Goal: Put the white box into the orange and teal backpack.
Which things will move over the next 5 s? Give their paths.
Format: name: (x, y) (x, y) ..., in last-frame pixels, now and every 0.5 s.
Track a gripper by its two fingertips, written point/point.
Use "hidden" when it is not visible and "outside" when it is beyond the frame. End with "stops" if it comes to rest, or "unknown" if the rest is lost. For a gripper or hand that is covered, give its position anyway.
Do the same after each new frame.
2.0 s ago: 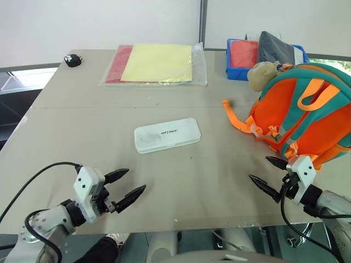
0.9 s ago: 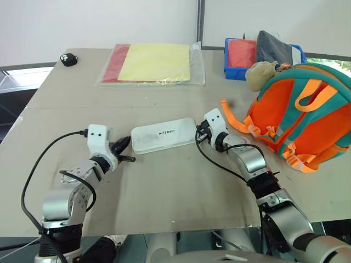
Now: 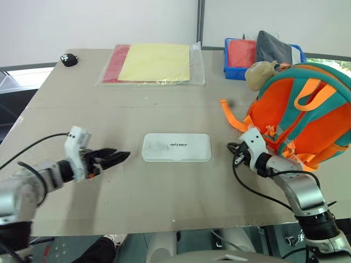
white box: (177, 147) (177, 147) (177, 147) (173, 135) (184, 107) (179, 107) (182, 106) (184, 105) (172, 103) (158, 101) (143, 104)
orange and teal backpack: (303, 114) (303, 114) (303, 114) (303, 114) (309, 107) (309, 104) (306, 112) (303, 112) (276, 109) (241, 106) (231, 108)
beige plush keychain: (262, 76) (262, 76) (262, 76) (262, 76) (268, 72) (288, 66) (265, 73) (262, 74) (232, 75) (194, 77) (181, 95)
left gripper: (131, 153)/(117, 150) (156, 144)/(146, 147) (169, 148)/(164, 151) (166, 137)/(162, 139) (177, 111)/(173, 113) (173, 111)/(170, 114) (175, 110)/(172, 112) (178, 108)/(174, 111) (167, 107)/(164, 110) (154, 105)/(151, 108) (140, 109)/(137, 112)
right gripper: (227, 146)/(229, 143) (214, 140)/(217, 137) (210, 138)/(211, 134) (234, 146)/(248, 133) (280, 117)/(306, 117) (282, 117)/(288, 111) (269, 118)/(297, 113) (293, 118)/(325, 117) (260, 104)/(282, 106) (224, 97)/(234, 98) (215, 114)/(220, 112)

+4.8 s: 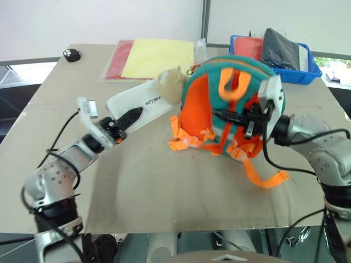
white box: (145, 104) (140, 104) (134, 105) (154, 104) (173, 100) (182, 104) (199, 119) hidden hidden hidden hidden
orange and teal backpack: (230, 106) (233, 110) (236, 115) (249, 115) (261, 118) (262, 124) (259, 126) (251, 122) (249, 117) (248, 115) (238, 107)
beige plush keychain: (173, 86) (193, 109) (212, 132) (205, 126) (212, 121) (213, 131) (208, 150) (196, 139) (195, 123) (198, 118) (178, 120)
left gripper: (143, 108)/(140, 111) (135, 110)/(132, 113) (126, 112)/(123, 116) (146, 112)/(144, 110) (164, 110)/(163, 103) (171, 114)/(170, 106) (187, 131)/(188, 122) (226, 120)/(226, 112) (196, 116)/(194, 107) (195, 114)/(188, 111) (180, 115)/(172, 117)
right gripper: (212, 112)/(217, 110) (220, 118)/(224, 116) (229, 124)/(232, 122) (227, 128)/(231, 126) (228, 139)/(232, 137) (231, 145)/(235, 143) (230, 139)/(234, 136) (220, 133)/(224, 131) (219, 126)/(223, 125) (218, 122)/(222, 121) (239, 105)/(243, 103)

